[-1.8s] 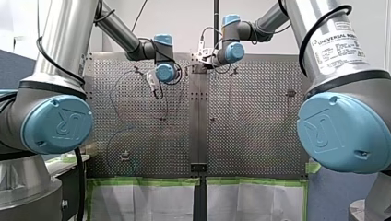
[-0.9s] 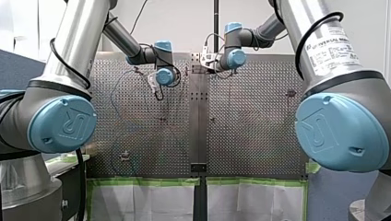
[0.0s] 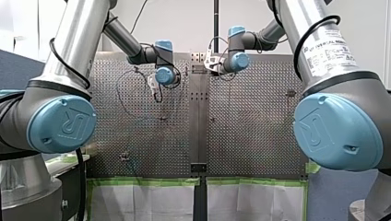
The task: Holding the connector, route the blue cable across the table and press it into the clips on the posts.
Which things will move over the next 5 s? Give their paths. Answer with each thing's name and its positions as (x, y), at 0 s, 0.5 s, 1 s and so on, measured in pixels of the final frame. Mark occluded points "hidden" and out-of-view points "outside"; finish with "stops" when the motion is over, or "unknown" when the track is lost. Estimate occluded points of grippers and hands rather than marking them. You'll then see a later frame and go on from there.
blue cable with connector: (148, 106) (149, 105) (149, 105) (150, 104) (152, 104) (154, 104) stops
robot's left gripper: (176, 76) (177, 79) (176, 73) (182, 69) (192, 64) (195, 67) (198, 70) (202, 73) (201, 62) (204, 65) (203, 70)
robot's right gripper: (212, 72) (212, 72) (215, 72) (216, 76) (222, 85) (227, 88) (229, 88) stops

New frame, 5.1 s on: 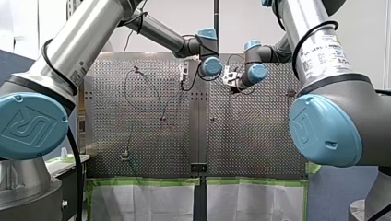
robot's left gripper: (202, 69) (199, 71) (200, 72) (201, 71) (202, 74) (200, 71) (203, 77) (205, 99) (204, 110) (203, 129) (203, 134)
robot's right gripper: (232, 89) (232, 89) (231, 89) (232, 89) (232, 89) (232, 90) (233, 95) (237, 104) (237, 118) stops

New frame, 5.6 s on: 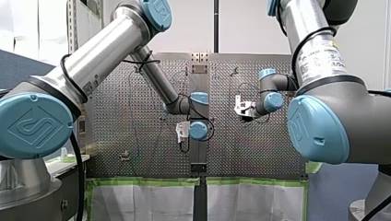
robot's left gripper: (205, 125) (203, 120) (200, 116) (200, 119) (200, 122) (200, 121) (205, 119) (219, 116) (224, 118) (228, 130) (230, 133)
robot's right gripper: (242, 118) (244, 117) (246, 114) (249, 114) (251, 114) (251, 115) (251, 115) (252, 115) stops

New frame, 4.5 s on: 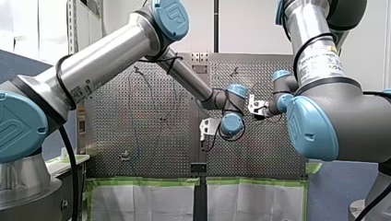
robot's left gripper: (228, 130) (230, 133) (232, 119) (232, 118) (229, 119) (230, 116) (231, 116) (230, 117) (230, 118) (228, 115) (228, 103)
robot's right gripper: (255, 116) (255, 116) (255, 116) (254, 116) (254, 116) (254, 116) (255, 116) (255, 115) (255, 115) (254, 112) (253, 97)

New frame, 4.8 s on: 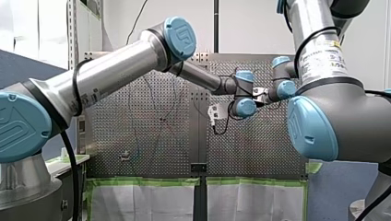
robot's left gripper: (227, 108) (229, 92) (229, 68) (225, 62) (225, 72) (227, 75) (226, 76) (227, 78) (226, 80) (229, 74) (234, 68)
robot's right gripper: (253, 103) (253, 88) (254, 69) (254, 60) (254, 64) (255, 68) (257, 67) (261, 69) stops

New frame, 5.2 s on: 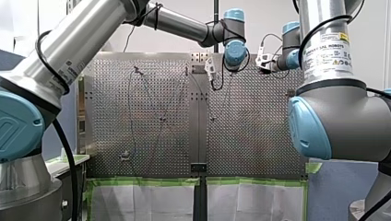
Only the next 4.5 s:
robot's left gripper: (233, 65) (228, 53) (227, 66) (224, 90) (215, 99) (198, 108) (193, 120) (188, 135) (180, 143) (176, 157)

